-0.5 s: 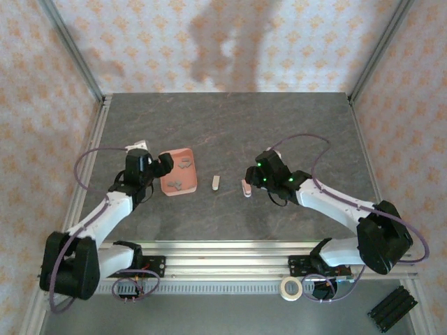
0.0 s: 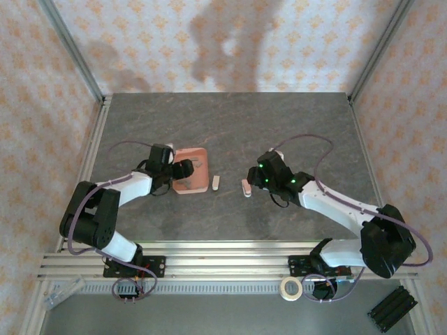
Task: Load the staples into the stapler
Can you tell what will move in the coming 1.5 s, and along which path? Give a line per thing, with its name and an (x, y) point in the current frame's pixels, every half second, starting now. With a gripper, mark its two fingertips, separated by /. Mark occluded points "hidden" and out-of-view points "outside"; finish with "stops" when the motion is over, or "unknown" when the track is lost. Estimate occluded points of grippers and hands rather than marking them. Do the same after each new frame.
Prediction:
robot's left gripper: (173, 171)/(189, 167) (159, 153)/(181, 150) (128, 169)/(153, 165) (127, 159)/(152, 154)
robot's right gripper: (253, 174)/(266, 177) (273, 157)/(297, 165) (305, 156)/(329, 164) (301, 154)/(325, 159)

